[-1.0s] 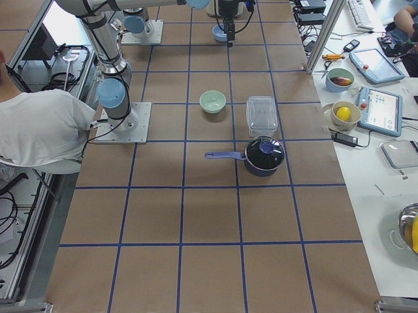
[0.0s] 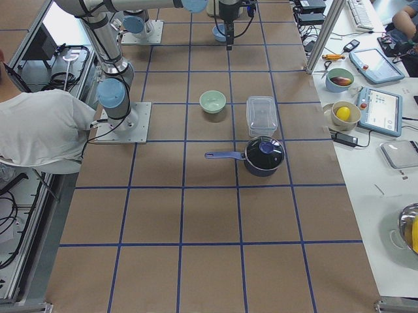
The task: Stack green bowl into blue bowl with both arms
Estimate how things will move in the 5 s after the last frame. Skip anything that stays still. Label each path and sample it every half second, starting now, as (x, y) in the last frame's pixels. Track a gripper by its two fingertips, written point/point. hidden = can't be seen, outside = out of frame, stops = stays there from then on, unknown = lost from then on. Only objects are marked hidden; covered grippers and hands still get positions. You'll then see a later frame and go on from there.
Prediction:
green bowl: (213, 102) (213, 102) (213, 102) (213, 102) (215, 103) (218, 104) (223, 96) (231, 77) (234, 62) (230, 57) (228, 59)
blue bowl: (223, 33) hidden hidden (228, 41) hidden hidden hidden hidden (225, 65) stops
left gripper: (229, 50)/(229, 48) (224, 72)/(225, 69) (220, 94)/(221, 91) (219, 106)/(220, 103) (219, 113)/(220, 110) (220, 114)/(221, 111) (223, 105)/(224, 103) (229, 86)/(230, 83) (231, 71)/(231, 69) (228, 63)/(229, 61) (230, 56)/(231, 54)
right gripper: outside outside (225, 34)/(225, 31) (228, 42)/(228, 40) (229, 51)/(228, 49) (227, 61)/(226, 58) (226, 66)/(225, 63) outside outside outside outside

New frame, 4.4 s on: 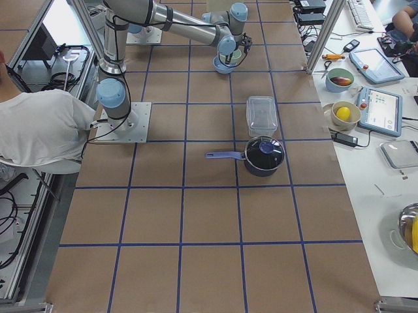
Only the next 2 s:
left gripper: (227, 65)/(228, 63) (230, 58)/(230, 56) (232, 51)/(233, 49) (229, 45)/(230, 42) (217, 40)/(218, 38)

